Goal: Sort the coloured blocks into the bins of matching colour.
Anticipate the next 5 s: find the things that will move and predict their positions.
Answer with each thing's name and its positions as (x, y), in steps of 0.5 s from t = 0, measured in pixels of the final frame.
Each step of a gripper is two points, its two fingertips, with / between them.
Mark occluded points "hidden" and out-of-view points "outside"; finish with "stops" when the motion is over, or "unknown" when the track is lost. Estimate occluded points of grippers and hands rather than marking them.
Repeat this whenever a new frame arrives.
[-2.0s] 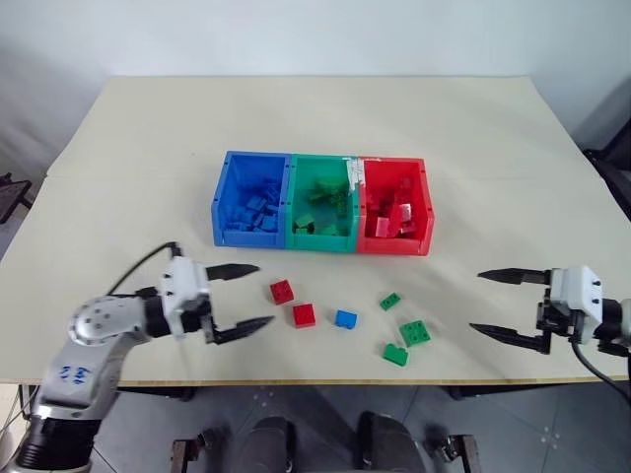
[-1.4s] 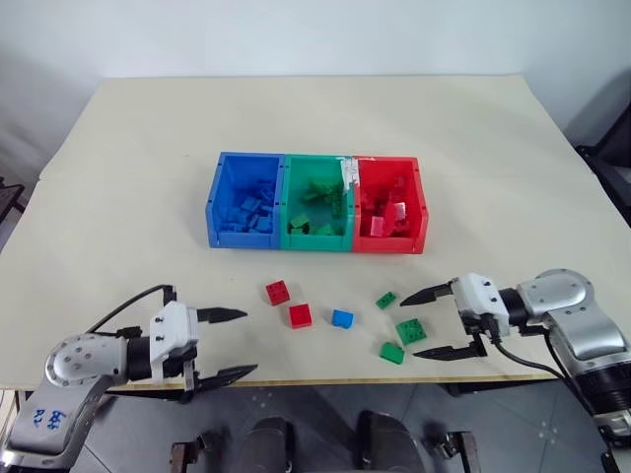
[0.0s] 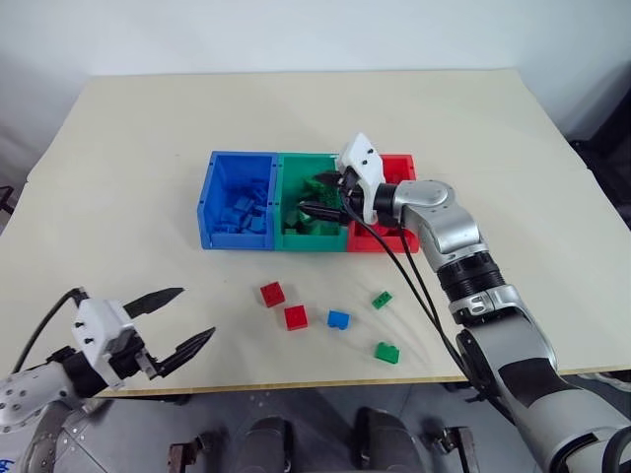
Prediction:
small narrow green block: (382, 300) (382, 300) (374, 297) (382, 299) (384, 291) (309, 214) hidden hidden hidden hidden hidden
green two-stud block: (386, 353) (386, 353) (380, 348) (386, 351) (384, 349) (379, 349) (386, 353) (388, 351) (388, 351) (363, 298) (329, 230)
left gripper: (184, 289)/(216, 327) (264, 277)/(281, 323) (278, 282)/(289, 330) (246, 292)/(263, 337) (242, 290)/(261, 334) (206, 278)/(234, 318) (228, 272)/(253, 314) (293, 280)/(300, 331) (283, 291)/(290, 345) (253, 299)/(264, 348) (224, 291)/(244, 335)
right gripper: (313, 176)/(296, 205) (411, 239)/(400, 289) (417, 267)/(419, 313) (360, 285)/(368, 310) (374, 286)/(377, 298) (319, 198)/(313, 220) (346, 176)/(337, 224) (470, 294)/(464, 343) (400, 325)/(406, 381) (362, 278)/(364, 319) (330, 218)/(326, 243)

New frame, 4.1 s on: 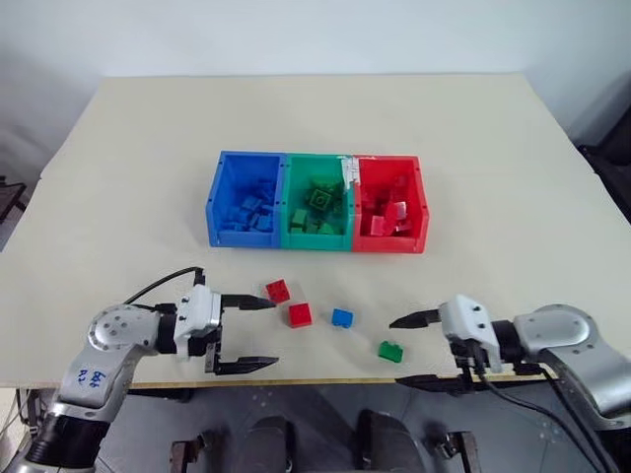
large square green block: (320, 200) (318, 200) (315, 200) (314, 200) (312, 200) (312, 200) (312, 200) (307, 201) (303, 201) hidden (308, 201)
green two-stud block: (390, 352) (356, 284) (322, 216) (307, 208) (304, 215) (304, 215) (304, 215) (299, 216) (295, 216) hidden (300, 215)
blue block: (342, 318) (340, 319) (339, 319) (338, 319) (337, 319) (337, 318) (330, 306) (309, 274) (261, 224) (239, 213) (246, 215)
red studded block: (278, 292) (276, 293) (274, 293) (273, 294) (272, 294) stops
left gripper: (277, 305)/(279, 359) (247, 297)/(260, 346) (218, 289)/(240, 332) (205, 281)/(232, 321) (220, 270)/(241, 312) (248, 273)/(259, 319) (244, 282)/(257, 329) (217, 281)/(240, 322) (185, 286)/(219, 320) (184, 283)/(218, 318) (197, 277)/(220, 318)
right gripper: (388, 326)/(394, 379) (356, 266)/(357, 303) (324, 205)/(319, 227) (344, 205)/(336, 236) (414, 260)/(408, 306) (414, 289)/(409, 337) (351, 284)/(348, 323) (318, 263)/(314, 286) (267, 208)/(258, 226) (278, 188)/(265, 222) (364, 232)/(357, 285)

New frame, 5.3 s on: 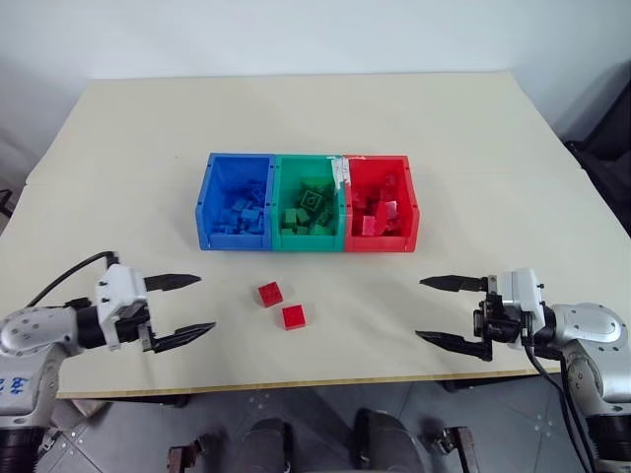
large square green block: (311, 201) (319, 200) hidden hidden hidden hidden (320, 200) (318, 200) (320, 200) (324, 200) hidden
green two-stud block: (303, 215) (312, 215) hidden hidden (316, 216) (314, 215) (313, 215) (310, 215) (312, 215) stops
blue block: (249, 214) (259, 213) hidden hidden hidden hidden (260, 212) (258, 213) (260, 212) (265, 212) hidden
red block: (293, 316) (300, 315) (335, 264) (370, 212) (386, 205) (384, 207) (383, 208) (380, 208) (382, 208) (386, 209) (387, 209)
red studded block: (270, 294) (277, 293) (277, 289) (277, 284) (275, 284) (273, 284) (272, 285) (271, 286) (272, 285) (304, 253) (382, 175)
left gripper: (202, 279)/(217, 323) (303, 297)/(305, 346) (335, 246)/(343, 285) (368, 196)/(381, 224) (358, 181)/(375, 206) (278, 225)/(297, 259) (193, 270)/(216, 308) (232, 261)/(255, 298) (266, 265)/(283, 290) (306, 242)/(317, 264) (384, 161)/(400, 183)
right gripper: (419, 282)/(414, 331) (413, 290)/(407, 342) (447, 270)/(424, 311) (480, 251)/(441, 280) (480, 249)/(441, 278) (434, 262)/(414, 305) (393, 274)/(390, 327) (395, 278)/(392, 328) (404, 283)/(395, 331) (430, 287)/(412, 330) (509, 284)/(464, 308)

